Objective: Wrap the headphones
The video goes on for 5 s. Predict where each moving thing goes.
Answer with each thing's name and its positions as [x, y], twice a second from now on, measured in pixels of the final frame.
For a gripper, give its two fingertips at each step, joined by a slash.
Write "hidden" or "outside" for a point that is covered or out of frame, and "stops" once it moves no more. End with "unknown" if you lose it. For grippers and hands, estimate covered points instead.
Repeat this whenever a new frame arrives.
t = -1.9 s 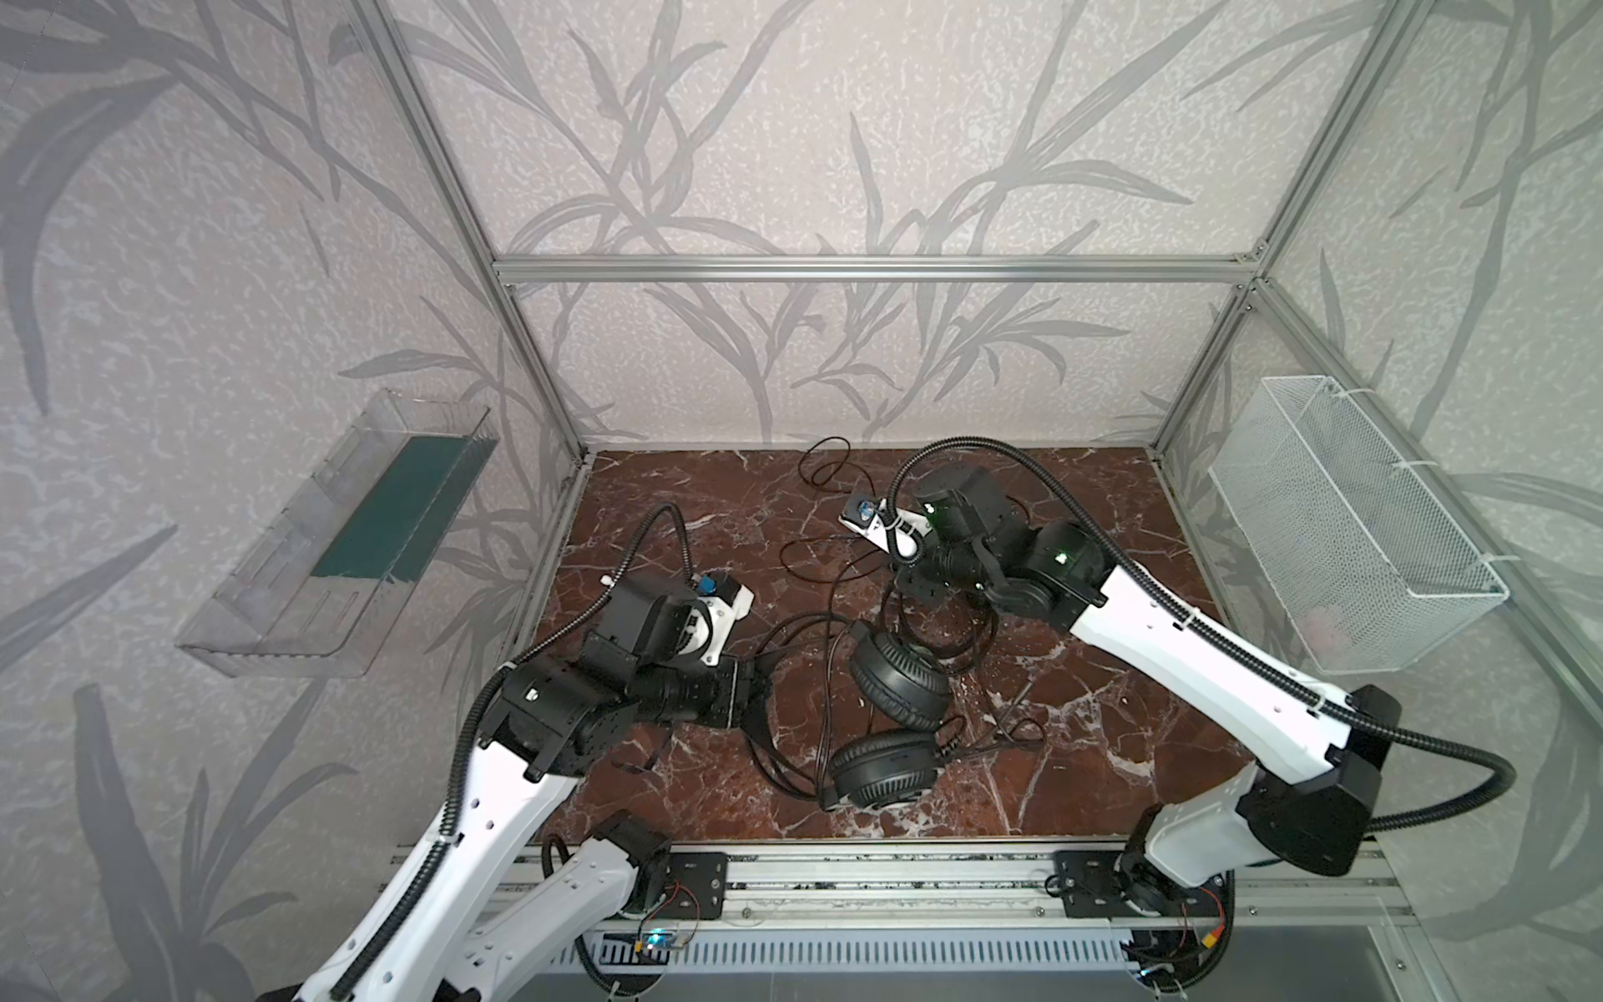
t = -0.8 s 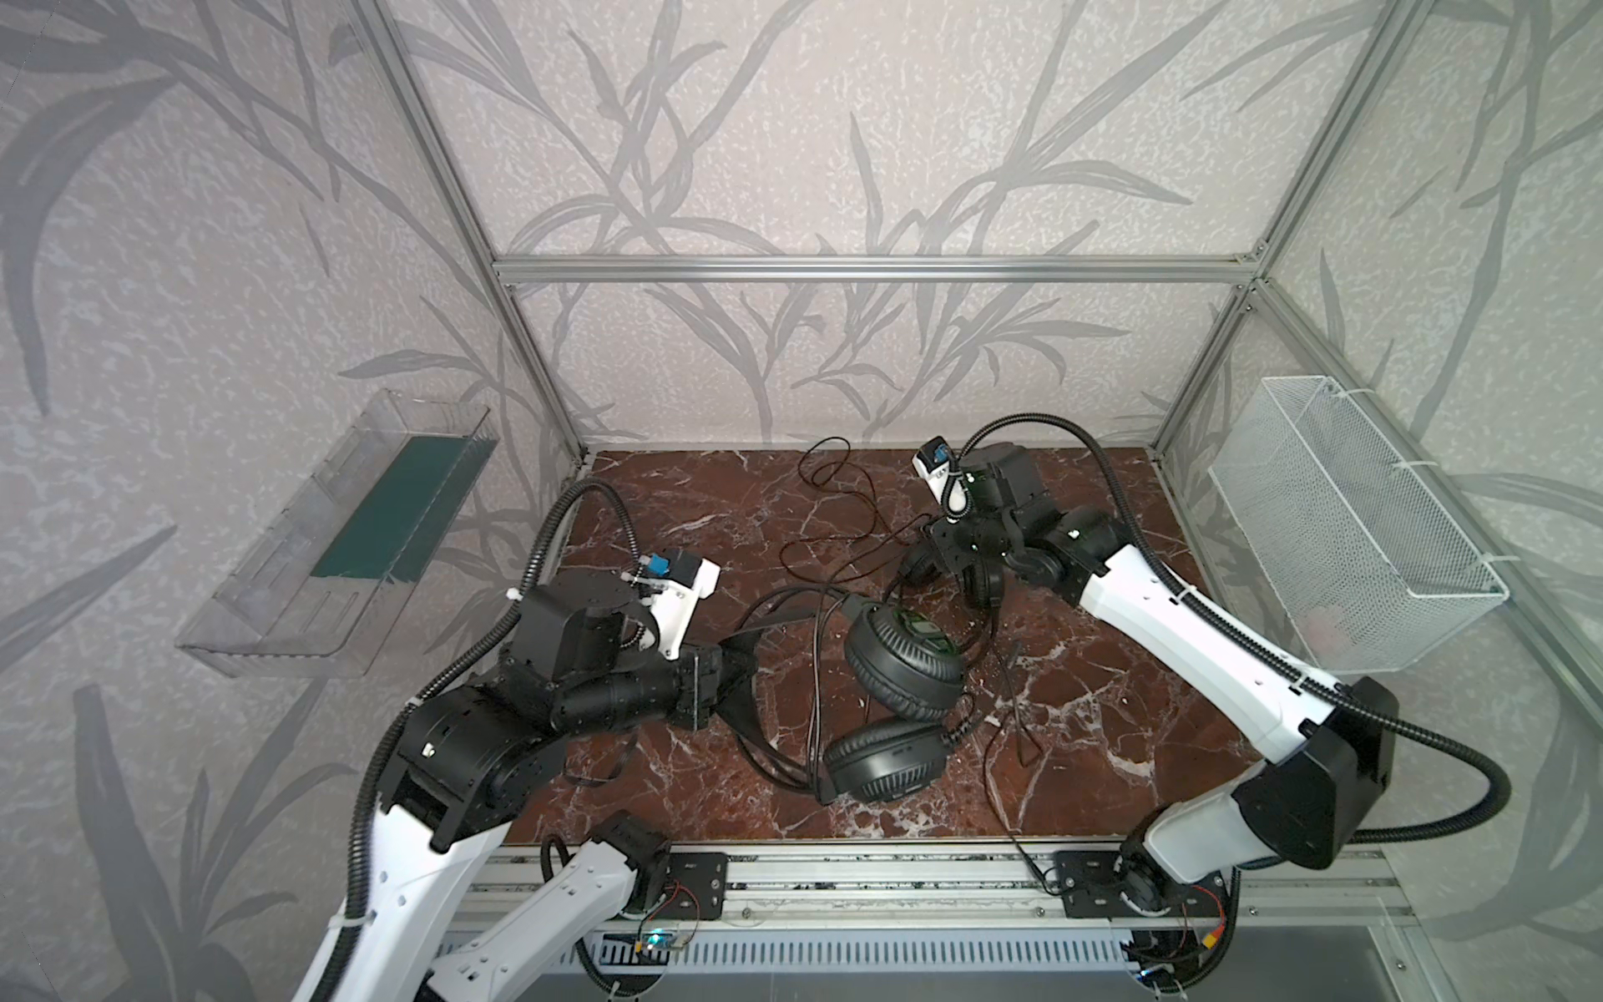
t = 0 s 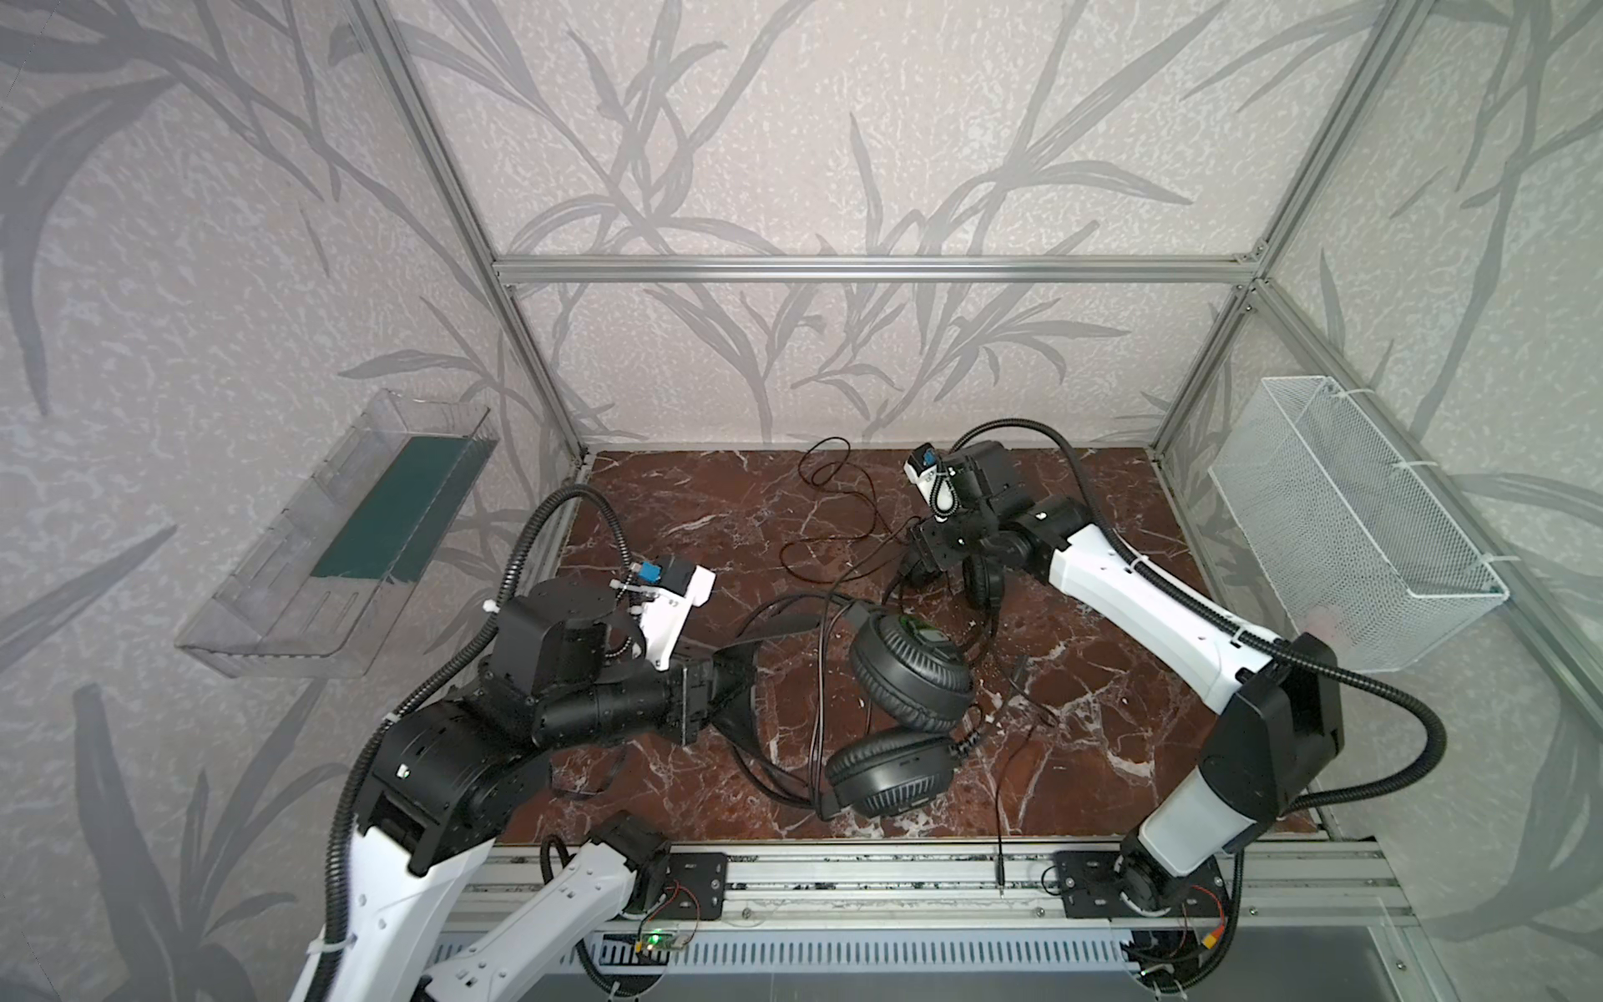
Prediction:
large black wired headset: [849, 706] [836, 726] [834, 744] [842, 729] [848, 706] [851, 703] [854, 706] [850, 700] [845, 691] [840, 683] [838, 679]
right gripper: [897, 584]/[904, 589] [903, 587]/[910, 602] [927, 609]/[932, 646] [966, 636]/[974, 673] [962, 665]/[974, 703] [940, 647]/[952, 682] [916, 617]/[927, 648] [947, 635]/[949, 666] [991, 664]/[983, 697] [1036, 693]/[1018, 728] [1019, 684]/[1006, 713]

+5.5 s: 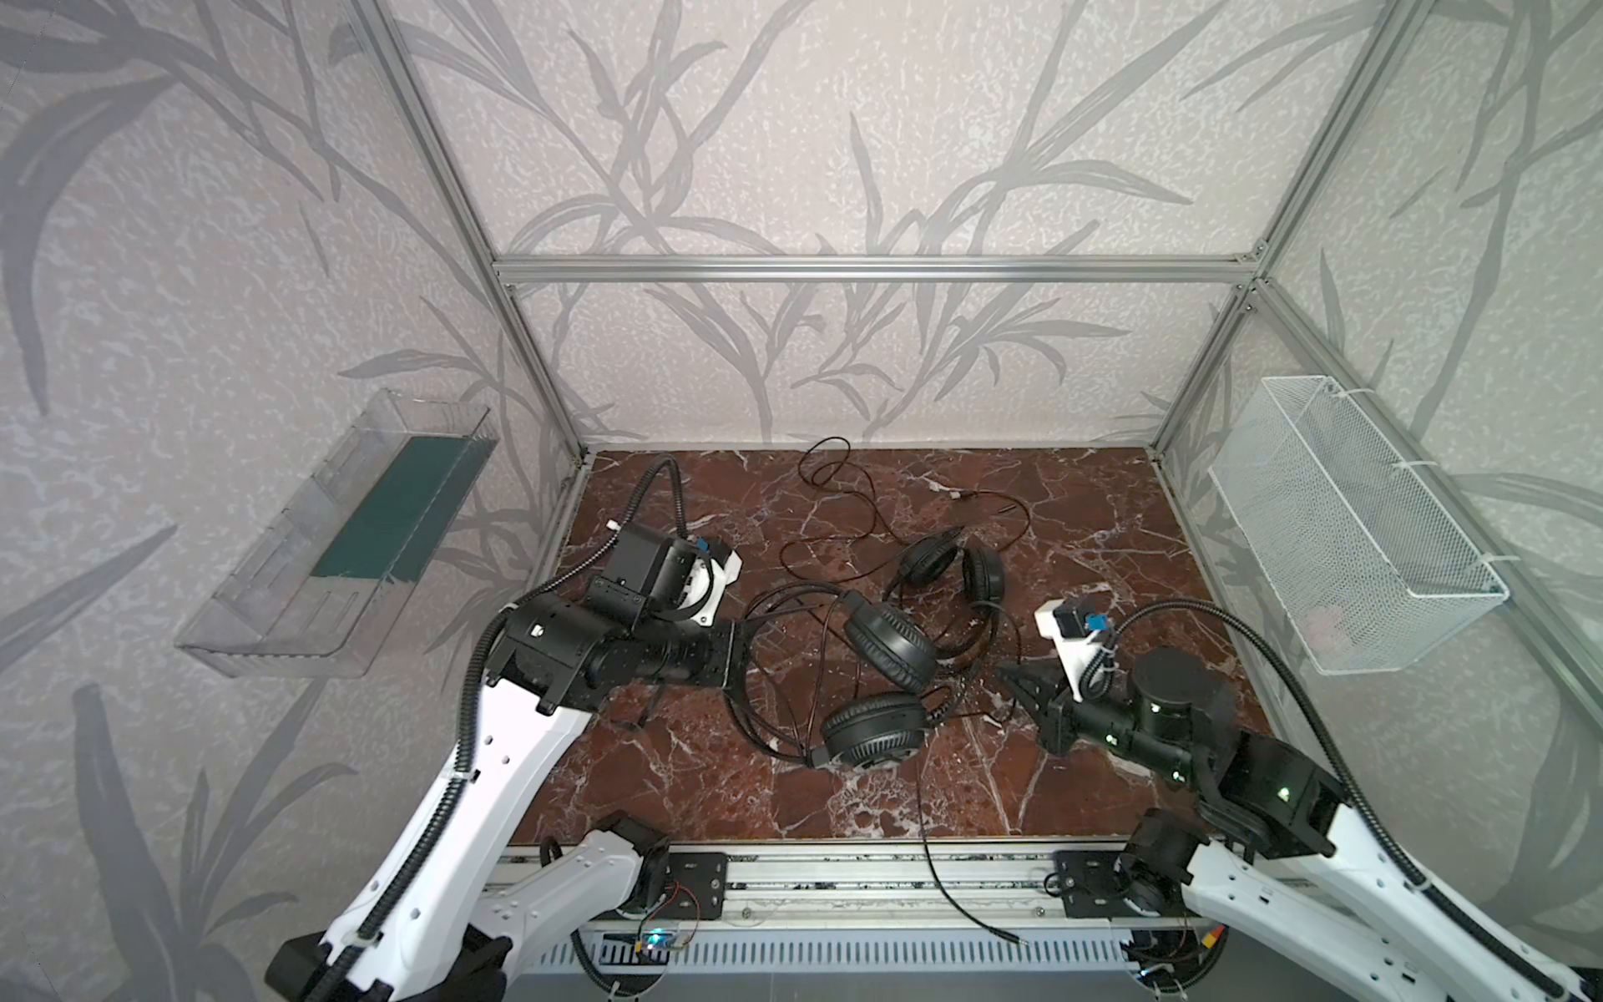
large black wired headset: [837, 676] [845, 671] [854, 665] [859, 659] [859, 656] [858, 667] [857, 688] [855, 657] [826, 598] [787, 547] [770, 493]
left gripper: [751, 654]/[749, 666] [758, 646]/[756, 660] [765, 638]/[762, 653] [770, 632]/[767, 647] [772, 630]/[769, 645] [772, 640]/[769, 655] [772, 659]/[769, 674] [764, 638]/[763, 653] [729, 594]/[731, 608] [688, 569]/[693, 581] [679, 544]/[685, 556]
right gripper: [987, 666]/[982, 686] [968, 675]/[964, 692] [948, 684]/[945, 698] [901, 695]/[898, 706] [839, 697]/[835, 707] [858, 646]/[865, 645] [927, 564]/[955, 539] [919, 588]/[934, 572] [860, 652]/[861, 652] [820, 693]/[814, 703] [824, 691]/[808, 729]

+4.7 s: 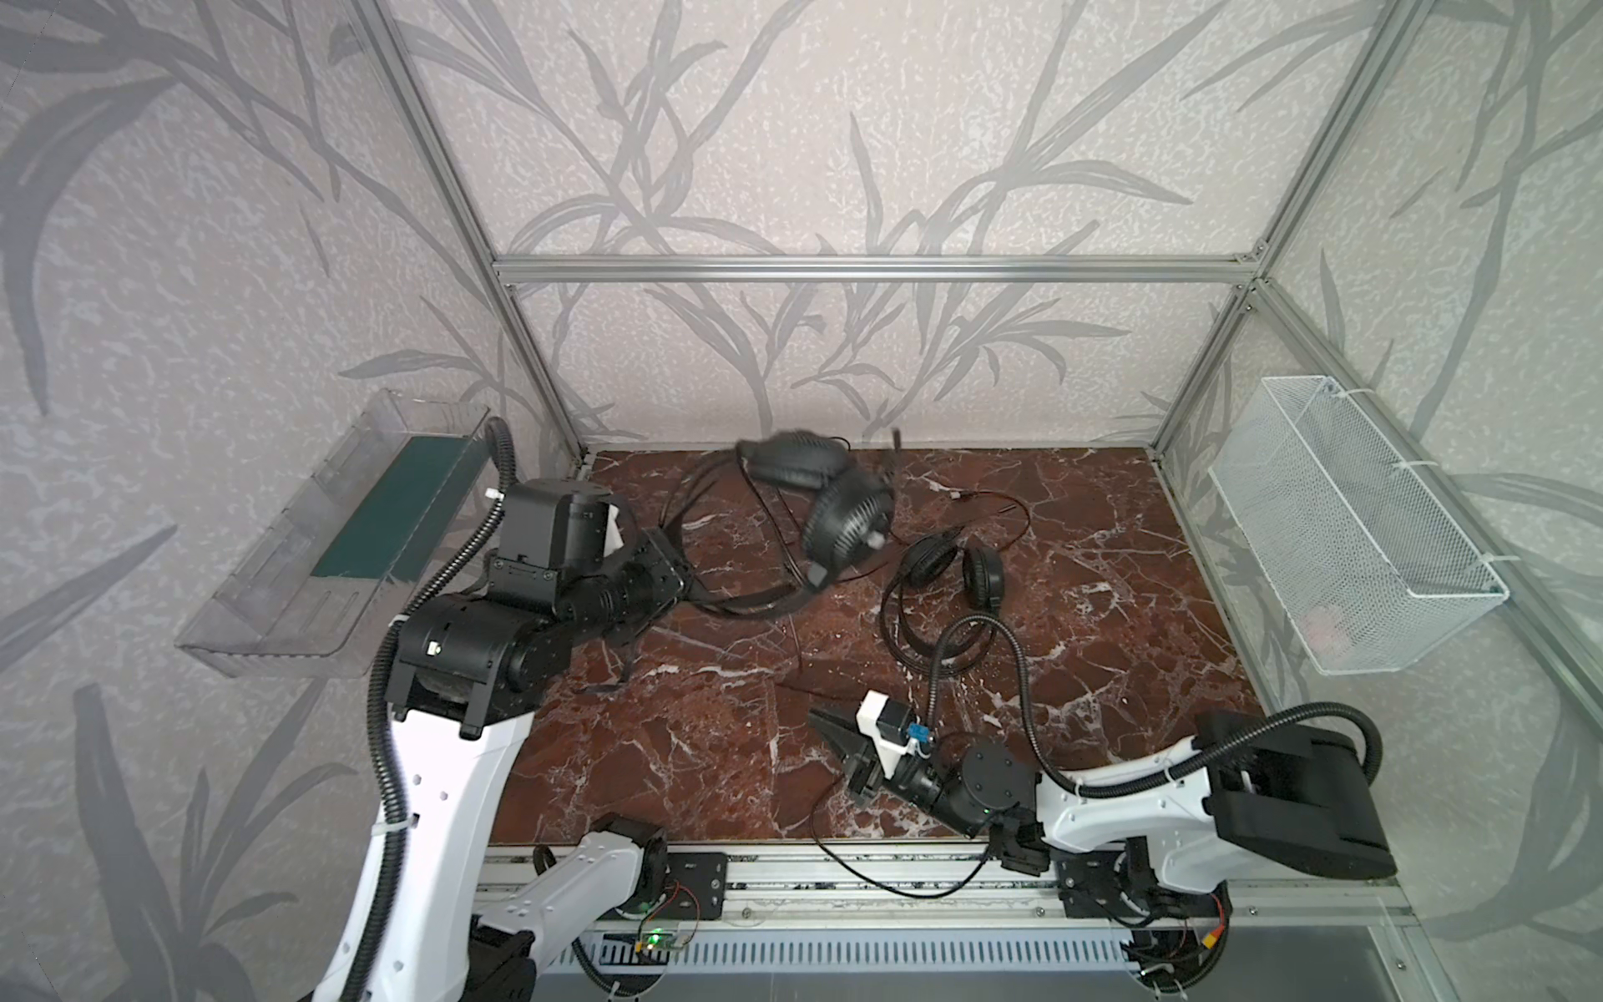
large black wired headset: [781, 524] [763, 473] [767, 481] [773, 490] [774, 491] [778, 494] [783, 519] [781, 559] [781, 582] [796, 610] [813, 646]
left gripper: [684, 561]/[689, 574] [675, 532]/[683, 544] [678, 542]/[685, 555] [681, 550]/[688, 563] [681, 551]/[689, 564] [684, 546]/[691, 559] [696, 547]/[700, 559] [706, 566]/[709, 579] [709, 584]/[711, 596] [723, 606]/[724, 619] [738, 635]/[738, 648]
right gripper: [814, 709]/[809, 719] [831, 680]/[807, 736] [792, 660]/[776, 687] [751, 622]/[745, 642] [750, 605]/[749, 628] [780, 627]/[781, 647] [816, 702]/[816, 713] [827, 767]/[830, 777] [861, 795]/[863, 805] [855, 745]/[858, 755] [840, 667]/[843, 677]

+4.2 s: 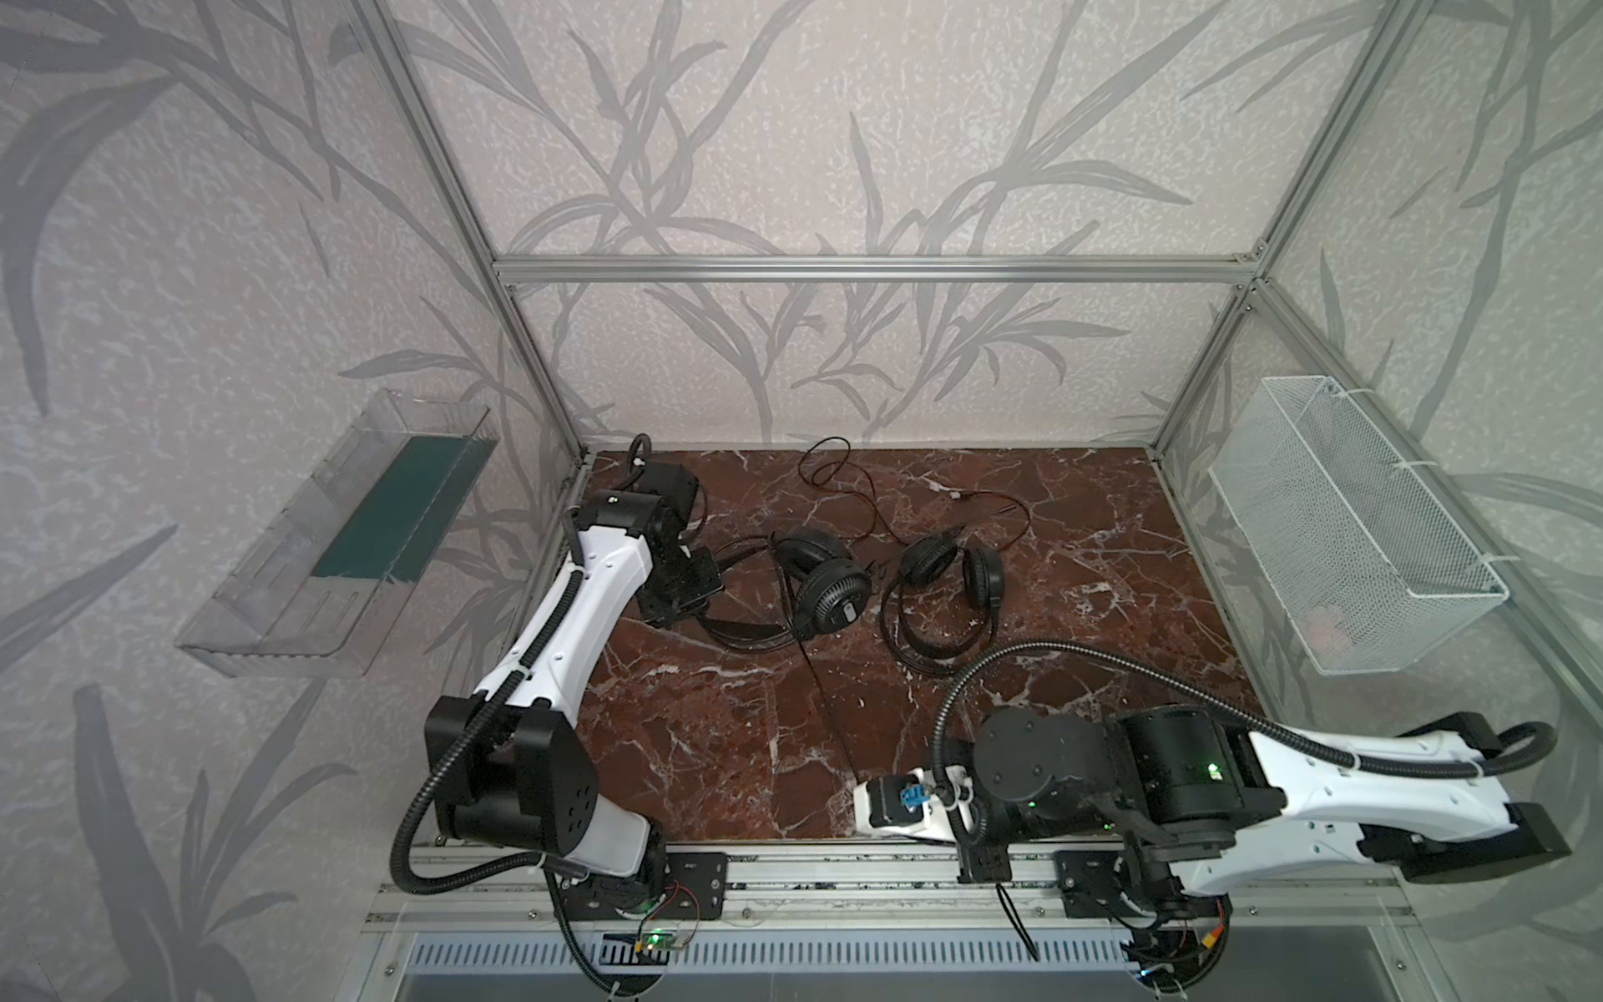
large black wired headset: [786, 589] [803, 625] [820, 660] [837, 696] [832, 709] [827, 719] [814, 734] [801, 736] [800, 727] [794, 698] [770, 591]
left gripper: [714, 589]/[716, 601] [729, 618]/[730, 630] [744, 647]/[743, 660] [759, 676]/[756, 689] [753, 687]/[750, 699] [744, 696]/[741, 709] [726, 706]/[724, 721] [716, 709]/[714, 724] [713, 698]/[710, 713] [697, 674]/[696, 690] [652, 593]/[657, 612]
right gripper: [864, 792]/[867, 802] [849, 714]/[852, 724] [834, 636]/[837, 646] [819, 559]/[822, 569] [811, 525]/[815, 533] [832, 491]/[839, 498] [852, 488]/[859, 496] [864, 488]/[872, 496] [875, 494]/[883, 502] [902, 482]/[909, 490] [909, 454]/[914, 465]

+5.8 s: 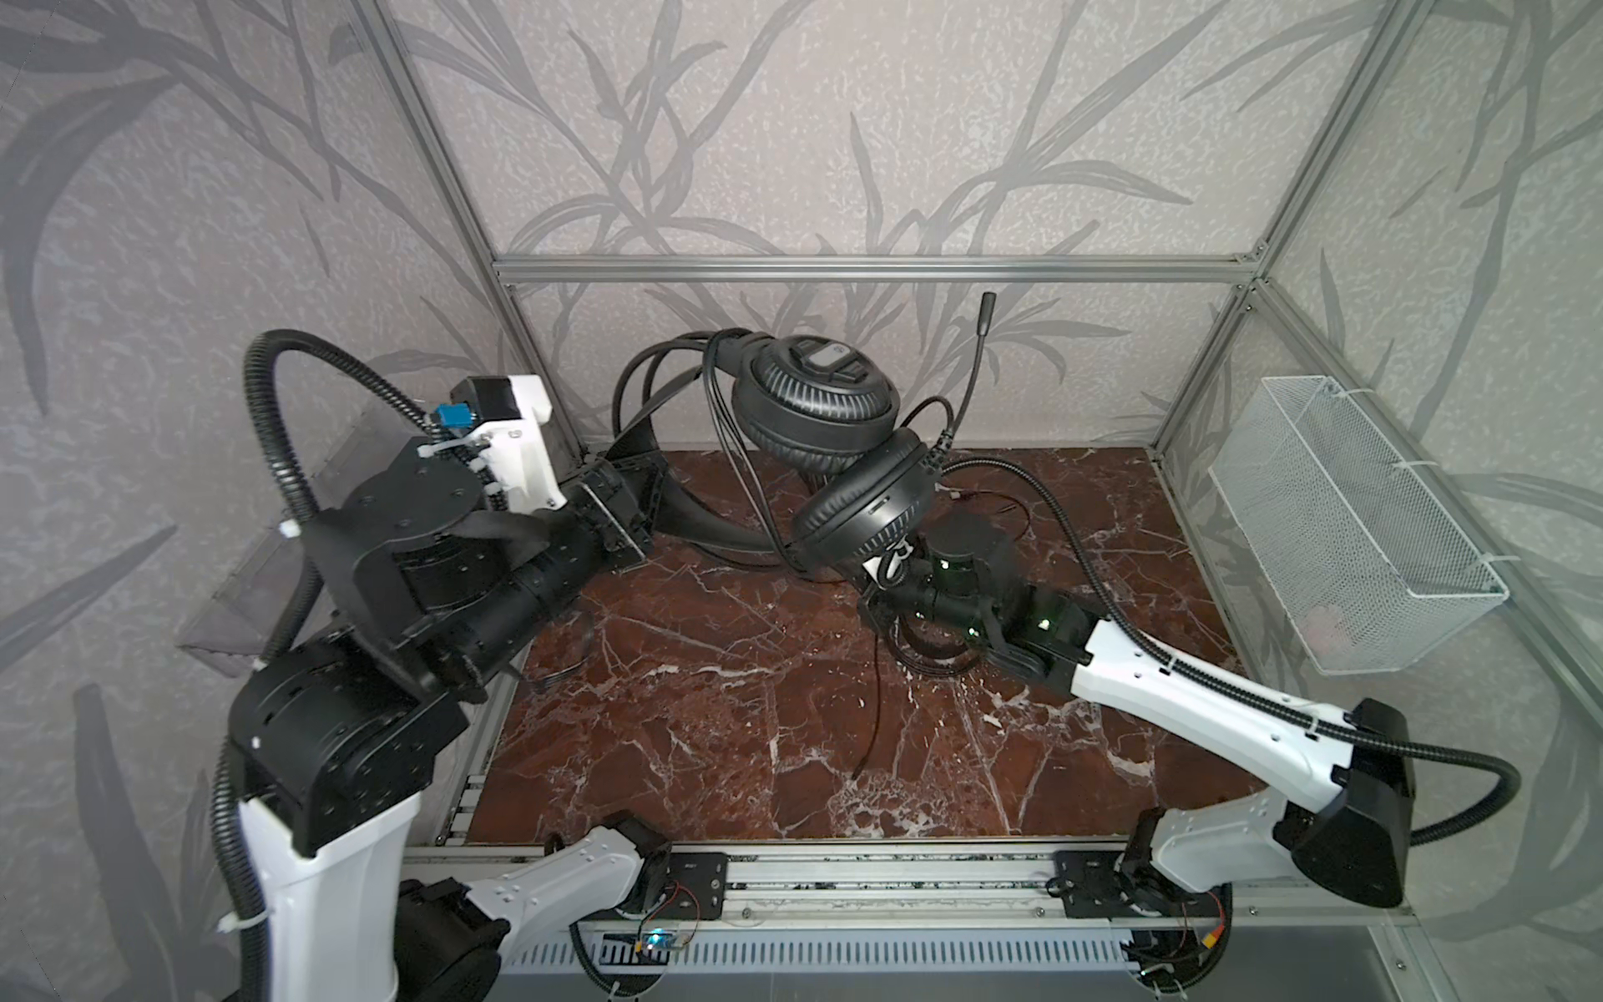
large black wired headset: [779, 451] [780, 492] [781, 533] [785, 581] [790, 621] [792, 637] stops
left gripper: [661, 483]/[669, 501] [681, 519]/[686, 534] [700, 554]/[703, 568] [713, 591]/[714, 604] [721, 624]/[721, 637] [724, 638]/[724, 650] stops
right gripper: [854, 594]/[857, 606] [832, 645]/[833, 657] [809, 697]/[809, 707] [808, 728]/[809, 738] [805, 732]/[808, 742] [794, 738]/[797, 748] [795, 746]/[798, 756] [805, 749]/[808, 759] [794, 820]/[797, 834] [766, 835]/[768, 854] [762, 834]/[764, 854]

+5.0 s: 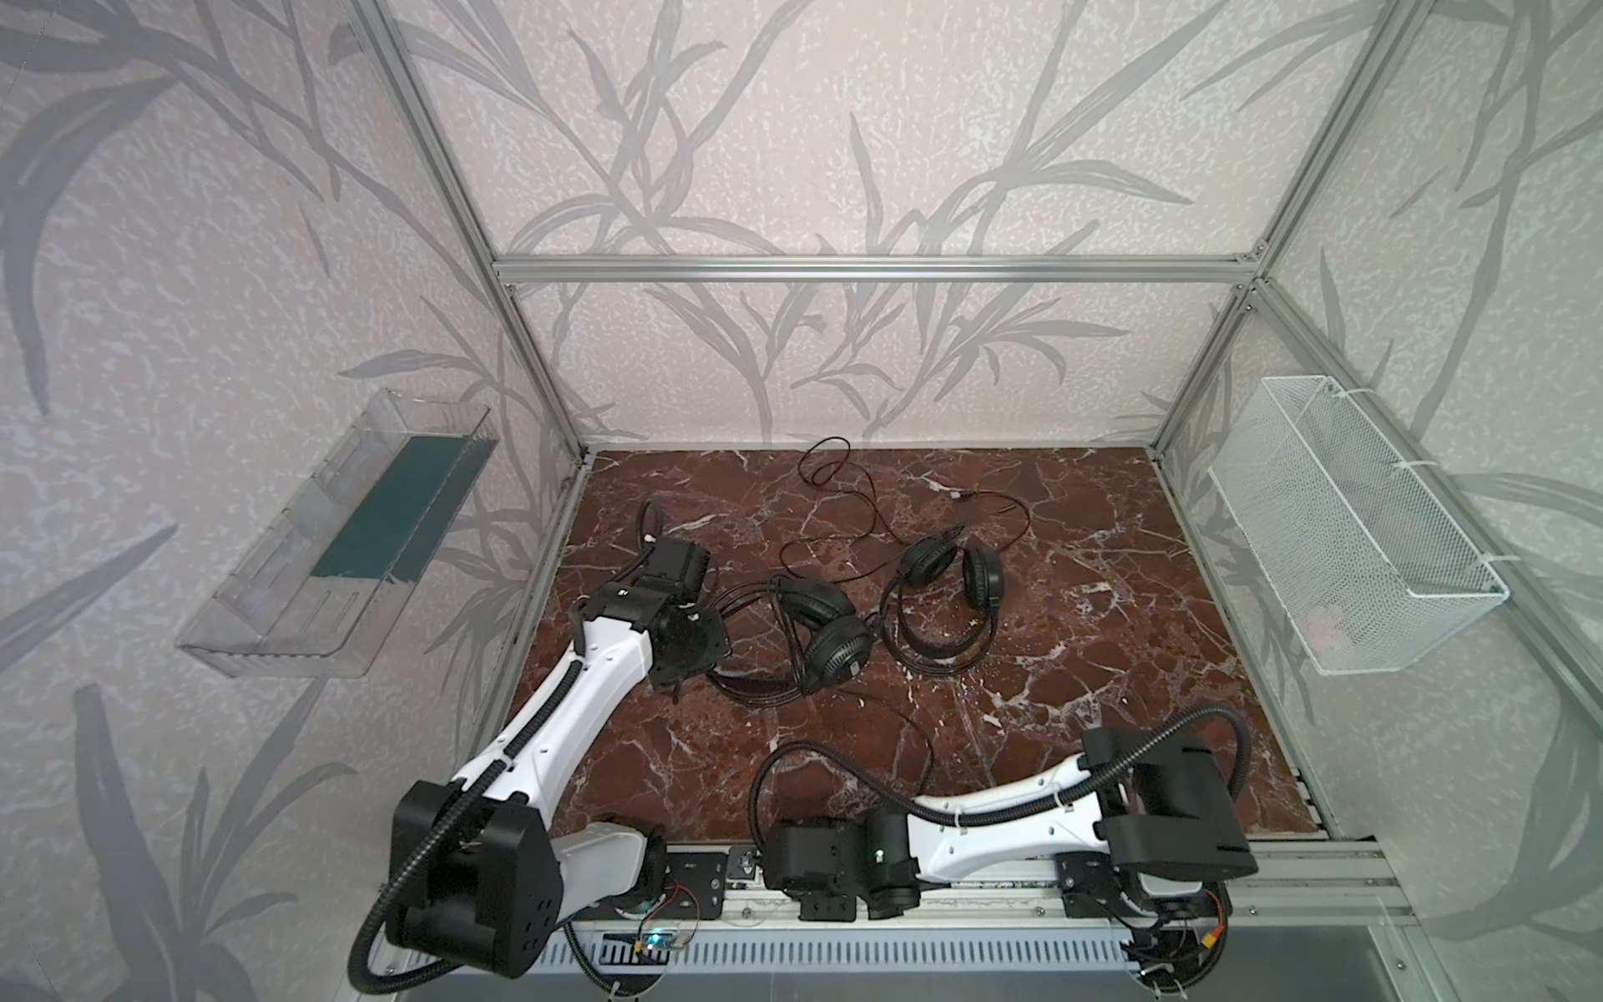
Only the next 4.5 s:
large black wired headset: [794, 639] [794, 639] [793, 638] [792, 636] [793, 636] [795, 639] [797, 646] [797, 652] [801, 657] [817, 670]
left gripper: [721, 639]/[721, 651] [721, 639]/[721, 651] [721, 639]/[721, 651] [721, 639]/[721, 651] [721, 639]/[721, 651] [724, 640]/[724, 653] [728, 644]/[728, 657] [729, 648]/[729, 660] [733, 650]/[733, 663] [748, 660]/[745, 673]
right gripper: [761, 834]/[764, 854] [763, 834]/[766, 848] [764, 835]/[766, 846] [763, 837]/[766, 844] [752, 835]/[755, 843] [740, 830]/[742, 839] [739, 835]/[742, 845] [730, 835]/[733, 845] [701, 755]/[702, 765] [661, 568]/[661, 578]

